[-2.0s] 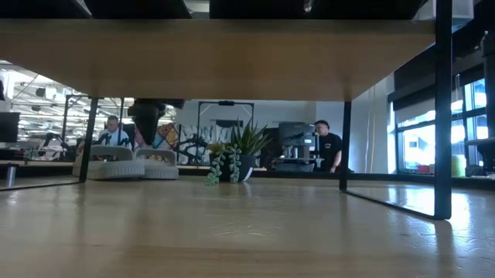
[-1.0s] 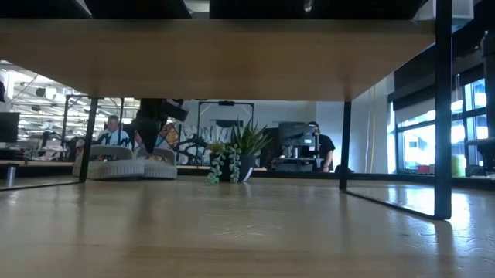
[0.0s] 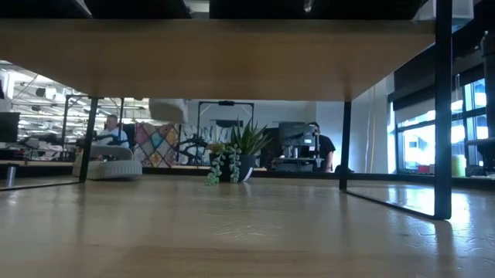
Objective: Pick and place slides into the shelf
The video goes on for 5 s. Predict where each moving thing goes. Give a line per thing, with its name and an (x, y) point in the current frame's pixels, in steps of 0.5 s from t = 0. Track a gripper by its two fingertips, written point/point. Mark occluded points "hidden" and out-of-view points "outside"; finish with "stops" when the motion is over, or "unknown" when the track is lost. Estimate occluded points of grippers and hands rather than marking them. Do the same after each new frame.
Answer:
light grey slide sandal: (168, 94) hidden hidden hidden hidden hidden (251, 16) (193, 36) (175, 53) (177, 89) (178, 97)

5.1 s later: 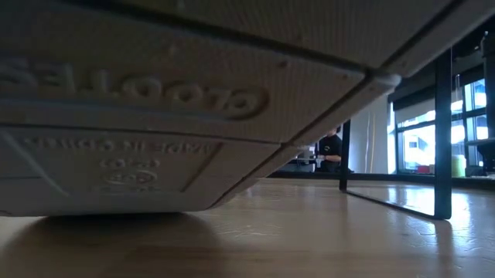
light grey slide sandal: (178, 97) (167, 97) (147, 97) (87, 185) (87, 186) (87, 186) (87, 186) (89, 188) (98, 193) (117, 197) (130, 198)

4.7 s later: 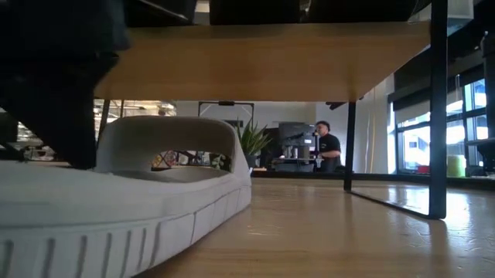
light grey slide sandal: (130, 198) (130, 198) (130, 198) (130, 198) (144, 195) (181, 178) (187, 172) stops
left gripper: (77, 176)/(93, 181) outside outside outside outside (5, 151)/(105, 257) (24, 116)/(152, 196) (19, 37)/(114, 106) outside outside outside

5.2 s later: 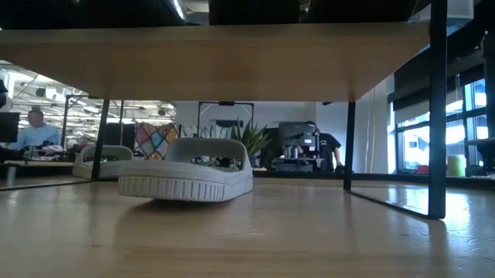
light grey slide sandal: (108, 164) (108, 164) (108, 164) (108, 164) (108, 164) (108, 164) (108, 163) (108, 162) (117, 141) (146, 100) hidden
left gripper: outside outside outside (94, 120)/(107, 124) (90, 139)/(111, 151) (88, 145)/(110, 155) (90, 154)/(104, 159) (92, 157)/(100, 158) (103, 125)/(111, 127) outside outside

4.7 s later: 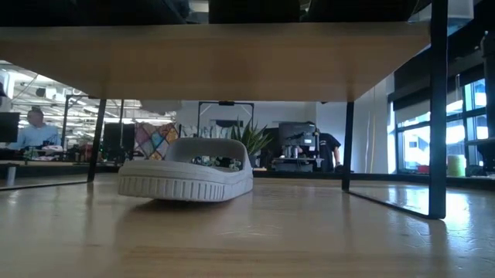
light grey slide sandal: (161, 81) hidden hidden hidden hidden (15, 97) (16, 145) (18, 143) (18, 141) (13, 138) (8, 154)

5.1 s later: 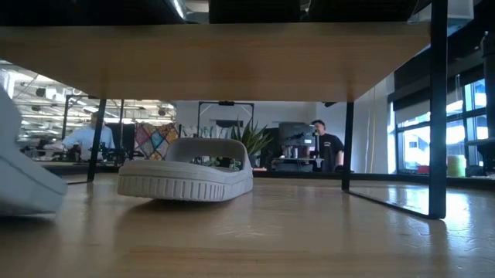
light grey slide sandal: (8, 158) (22, 131) (26, 139) (35, 170) (35, 170) (35, 170) (37, 169) (43, 166) (37, 165) (37, 163) (44, 163)
right gripper: (323, 102)/(326, 107) (323, 102)/(326, 107) (323, 102)/(326, 107) (323, 102)/(326, 107) (323, 102)/(326, 107) (323, 111)/(328, 116) (325, 123)/(331, 129) (324, 122)/(330, 128) stops

